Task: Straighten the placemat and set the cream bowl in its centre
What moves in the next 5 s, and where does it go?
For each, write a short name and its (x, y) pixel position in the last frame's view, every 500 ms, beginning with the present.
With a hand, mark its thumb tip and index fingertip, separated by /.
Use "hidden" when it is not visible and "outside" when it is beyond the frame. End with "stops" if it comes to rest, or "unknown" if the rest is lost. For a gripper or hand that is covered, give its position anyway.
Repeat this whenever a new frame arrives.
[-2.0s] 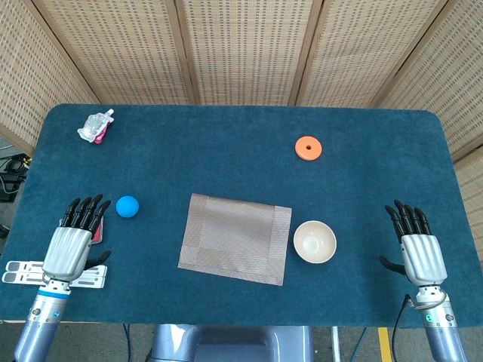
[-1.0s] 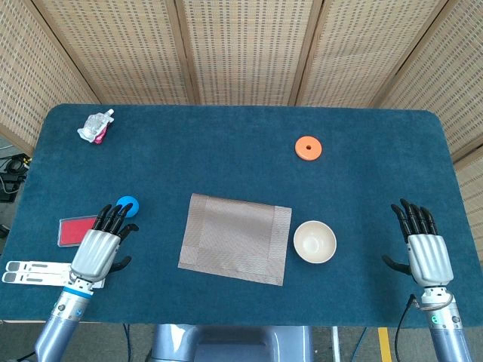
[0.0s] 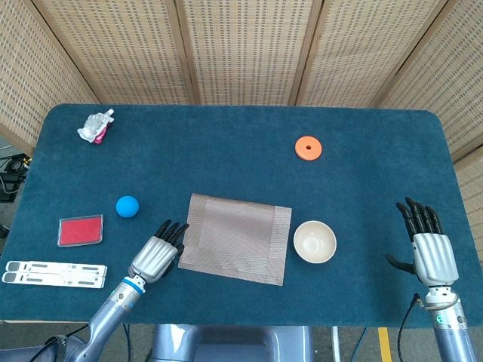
brown woven placemat: (235, 239) (235, 239) (237, 238) (237, 238) (237, 237) (236, 236) (237, 229) (239, 215) (241, 210) stops
left robot hand: (174, 262)/(180, 253) (180, 262)/(187, 253) (184, 261)/(189, 255) (185, 260)/(190, 255) (187, 249)/(192, 243) (192, 221)/(196, 214) (194, 186)/(198, 179) (188, 150)/(191, 142) (179, 148)/(185, 123) (171, 169)/(180, 127) (118, 230)/(122, 183)
right robot hand: (386, 255)/(397, 203) (386, 255)/(397, 203) (386, 255)/(397, 203) (386, 255)/(397, 203) (389, 255)/(400, 202) (394, 252)/(408, 199) (399, 248)/(415, 196) (402, 244)/(419, 192) (402, 244)/(417, 193) (395, 247)/(408, 196) (383, 253)/(389, 203)

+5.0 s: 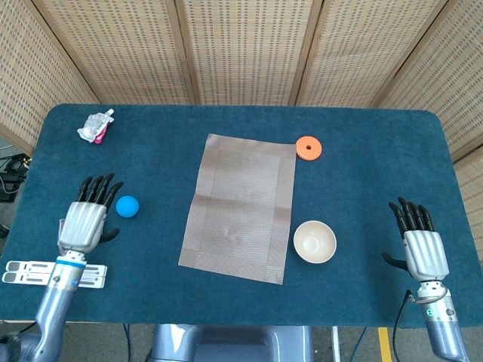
cream bowl: (315, 242) (315, 242) (315, 242) (315, 242) (315, 242) (318, 235) (332, 210) (349, 186) (361, 179) (365, 181) (365, 181)
left robot hand: (118, 230)/(122, 183) (106, 248)/(111, 201) (107, 248)/(112, 201) (106, 248)/(110, 201) (108, 248)/(112, 201) (109, 247)/(113, 201) (108, 245)/(111, 198) stops
right robot hand: (383, 253)/(389, 203) (360, 265)/(358, 237) (329, 270)/(326, 246) (312, 275)/(307, 253) (313, 266)/(314, 256) (317, 259)/(321, 253) (330, 233)/(336, 227) (347, 208)/(352, 202) (355, 206)/(358, 189) (339, 224)/(335, 190) (298, 253)/(285, 209)

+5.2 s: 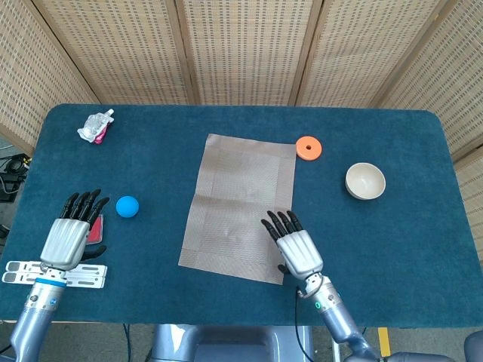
brown woven placemat: (241, 209) (241, 209) (241, 209) (241, 209) (241, 209) (241, 206) (241, 203) (241, 203) (243, 203) (254, 210) (272, 218)
right robot hand: (278, 266)/(262, 220) (277, 279)/(261, 232) (278, 285)/(264, 239) (275, 287)/(264, 241) (275, 285)/(266, 239) (272, 278)/(263, 234) (270, 271)/(263, 242) (273, 272)/(270, 257) (278, 273)/(275, 261) (303, 270)/(301, 259) (338, 260)/(338, 250)

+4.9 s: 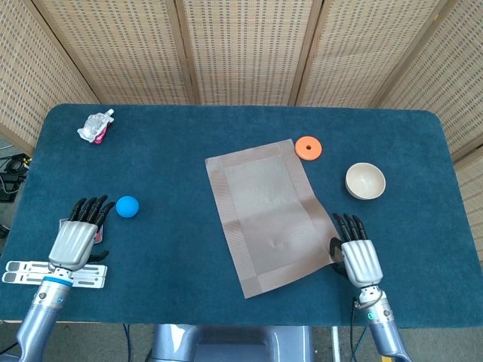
brown woven placemat: (269, 218) (288, 216) (292, 215) (292, 216) (292, 216) (292, 216) (292, 216) (296, 214) stops
left robot hand: (109, 251)/(115, 203) (109, 250)/(115, 202) (112, 250)/(119, 203) (130, 235)/(139, 192) (158, 208)/(170, 175) (188, 190)/(200, 166) (215, 187)/(225, 170) (223, 189)/(232, 174) (226, 189)/(233, 177) stops
right robot hand: (332, 265)/(332, 255) (362, 242)/(362, 232) (375, 240)/(379, 209) (380, 241)/(388, 197) (383, 239)/(394, 194) (389, 235)/(401, 189) (392, 231)/(407, 187) (392, 229)/(408, 186) (392, 231)/(406, 187) stops

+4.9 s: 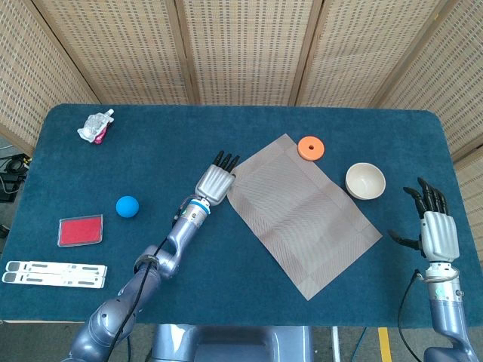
brown woven placemat: (298, 214) (298, 214) (288, 213) (272, 212) (264, 221) (250, 232) (246, 242) stops
left robot hand: (229, 187)/(233, 179) (229, 187)/(233, 179) (216, 190)/(220, 183) (196, 196)/(201, 189) (186, 223)/(192, 217) (176, 254)/(182, 248) (181, 279)/(189, 274) (176, 285)/(186, 275) (148, 281)/(168, 244) (124, 260)/(134, 218) (119, 255)/(128, 212)
right robot hand: (389, 232)/(404, 188) (387, 232)/(402, 189) (383, 234)/(396, 191) (379, 239)/(390, 195) (371, 247)/(380, 201) (366, 252)/(373, 207) (365, 255)/(371, 209) (364, 256)/(370, 210) (371, 252)/(377, 207) (374, 229)/(380, 189) (370, 211)/(374, 182)

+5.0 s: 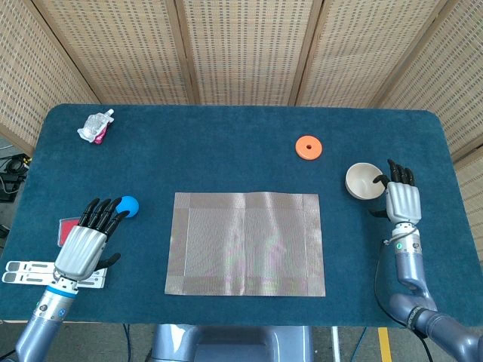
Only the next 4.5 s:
cream bowl: (365, 181) (365, 180) (365, 179) (361, 178) (336, 184) (291, 206) (261, 226) (255, 232) stops
right robot hand: (370, 211)/(374, 182) (367, 206)/(371, 185) (365, 203)/(368, 191) (359, 202)/(362, 195) (336, 207)/(339, 201) (293, 228)/(297, 223) (266, 249)/(269, 243) (266, 255)/(267, 244) (279, 257)/(273, 233) (321, 254)/(318, 213)

